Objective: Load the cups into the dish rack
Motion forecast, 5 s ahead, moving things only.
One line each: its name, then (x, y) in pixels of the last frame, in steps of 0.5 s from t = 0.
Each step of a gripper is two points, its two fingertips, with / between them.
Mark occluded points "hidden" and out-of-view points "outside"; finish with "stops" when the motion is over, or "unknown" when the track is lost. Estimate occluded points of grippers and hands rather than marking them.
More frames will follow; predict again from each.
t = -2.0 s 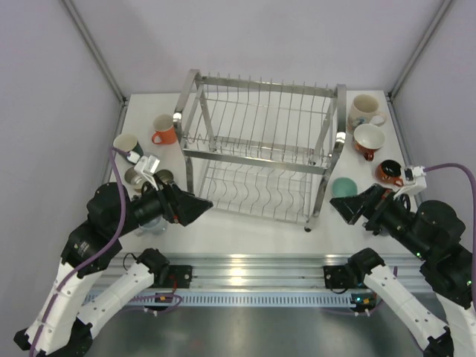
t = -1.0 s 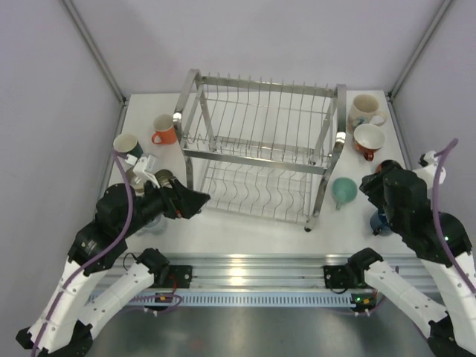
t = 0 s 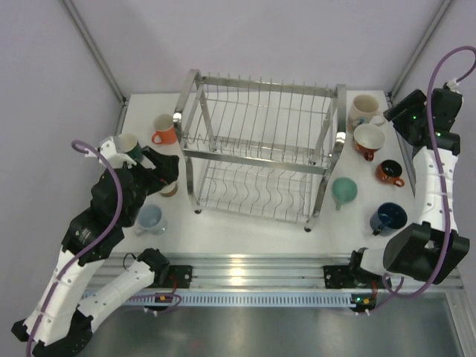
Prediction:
white cup with brown band: (165, 183) (165, 183) (165, 183) (165, 183) (165, 183) (164, 168) (163, 152) (136, 105) (155, 75) (190, 100) (202, 115)
robot's left gripper: (152, 168)/(176, 157) (140, 158)/(165, 141) (128, 167)/(142, 148) (145, 192)/(157, 178) (154, 190)/(163, 181) (161, 189)/(161, 188) (154, 160)/(154, 160) (129, 108)/(129, 108) (134, 71)/(134, 71) (193, 106)/(193, 106) (196, 112)/(196, 112)
robot's right gripper: (386, 113)/(399, 126) (371, 114)/(382, 125) (370, 110)/(380, 120) (368, 112)/(377, 120) (367, 112)/(376, 120) (365, 111)/(375, 120) (355, 103)/(371, 114) (341, 92)/(355, 95) (307, 107)/(311, 99) (238, 120)/(238, 104) (219, 125)/(217, 101)

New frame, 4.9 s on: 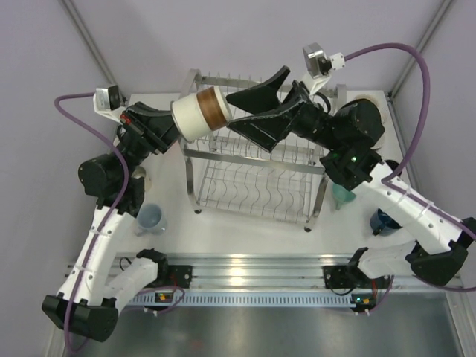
white cup with brown band: (202, 114) (202, 117) (204, 122) (213, 133) (197, 182) (210, 167) (210, 165) (212, 169) (215, 169) (214, 165) (214, 164)
robot's left gripper: (195, 111)/(195, 111) (199, 114)/(199, 114) (198, 117)/(198, 117) (202, 114)/(198, 122) (144, 100)/(162, 90) (178, 132)/(190, 135) (190, 153)/(194, 155) (195, 160)/(195, 159) (192, 162)/(191, 161) (185, 158)/(185, 158) (186, 157)/(186, 157)
robot's right gripper: (228, 123)/(226, 98) (209, 130)/(205, 108) (212, 125)/(208, 106) (221, 142)/(219, 123) (198, 205)/(203, 183) (211, 182)/(222, 161) (208, 177)/(219, 156) (212, 182)/(223, 160) (215, 182)/(224, 159) (216, 178)/(224, 152) (215, 177)/(223, 152)

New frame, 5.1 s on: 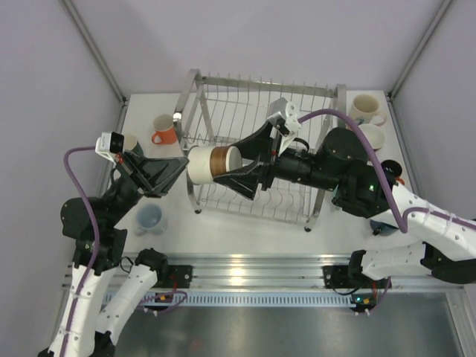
white cup with brown band: (214, 164) (222, 183) (205, 228) hidden hidden hidden hidden hidden hidden hidden hidden
robot's left gripper: (186, 156)/(186, 156) (171, 151)/(162, 147) (131, 134)/(151, 115) (129, 123)/(152, 102) (126, 136)/(142, 114) (130, 134)/(145, 113) (131, 134)/(147, 113) (132, 135)/(148, 114) (134, 136)/(150, 116) stops
robot's right gripper: (215, 177)/(223, 152) (224, 194)/(231, 169) (206, 233)/(214, 210) (217, 229)/(226, 209) (226, 208)/(237, 190) (226, 199)/(237, 182) (226, 195)/(236, 178) (229, 188)/(239, 172) (229, 186)/(239, 170) (228, 188)/(240, 168) (230, 189)/(243, 168)

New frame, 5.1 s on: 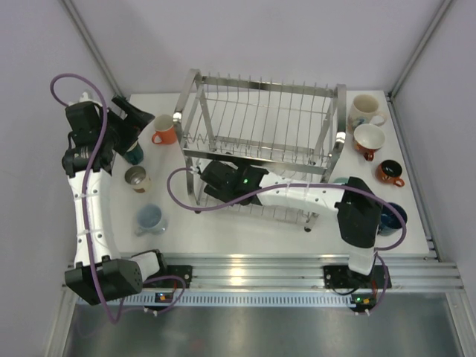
white cup with brown band: hidden hidden (238, 177) (237, 176) (235, 168) (233, 158) (230, 155) stops
robot's left gripper: (137, 137)/(152, 117) (138, 138)/(153, 118) (138, 140)/(153, 120) (138, 138)/(152, 119) (143, 146)/(156, 127) (144, 149)/(158, 130) (145, 149)/(158, 131) (163, 147)/(163, 147) (182, 153)/(182, 153) stops
robot's right gripper: (231, 190)/(244, 169) (233, 201)/(242, 186) (251, 200)/(251, 200) (243, 193)/(243, 193) (245, 177)/(245, 177) (242, 172)/(242, 172) (239, 167)/(239, 167) (240, 171)/(240, 170) (235, 166)/(235, 166) (232, 166)/(232, 166) (237, 158)/(237, 158)

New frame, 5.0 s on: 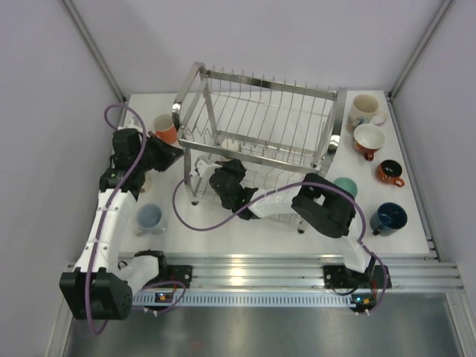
cream cup with flower print and brown patches: (138, 179) (138, 179) (138, 179) (138, 179) (138, 179) (138, 179) (139, 179) (138, 178) (138, 178) (139, 178) (133, 143)
robot's left gripper: (185, 152)/(185, 152) (182, 145)/(182, 145) (160, 138)/(166, 133) (122, 146)/(141, 129) (118, 170)/(135, 157) (135, 181)/(146, 173) (142, 186)/(151, 180) (139, 167)/(150, 161) (140, 175)/(150, 170) (146, 176)/(146, 176) (134, 142)/(134, 142)
robot's right gripper: (237, 158)/(237, 158) (232, 169)/(232, 169) (233, 196)/(233, 195) (239, 212)/(249, 183) (264, 212)/(272, 179) (265, 215)/(272, 182) (264, 216)/(272, 182) (255, 218)/(264, 185) (262, 218)/(271, 184) (262, 218)/(271, 185) (243, 208)/(255, 177)

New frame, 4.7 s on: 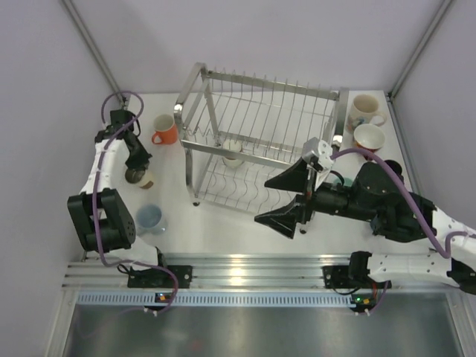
cream cup with flower print and brown patches: (139, 177) (128, 112) (135, 77) (161, 94) (169, 119) (173, 121) (177, 123) (182, 127) (186, 132) (201, 148) (196, 182)
robot's left gripper: (145, 169)/(145, 169) (125, 109)/(125, 109) (124, 81)/(124, 81) (145, 100)/(145, 100) (150, 128)/(150, 128) (158, 128)/(158, 128) (161, 128)/(161, 128) (164, 130)/(164, 130) (169, 129)/(159, 131) (159, 98)/(157, 93) (134, 81)/(150, 61)
robot's right gripper: (256, 217)/(265, 184) (214, 177)/(228, 144) (187, 124)/(203, 100) (196, 120)/(212, 93) (211, 125)/(217, 96) (212, 131)/(214, 100) (190, 131)/(197, 105) (191, 129)/(192, 106) (195, 132)/(196, 113) (209, 150)/(212, 131) (199, 181)/(204, 157)

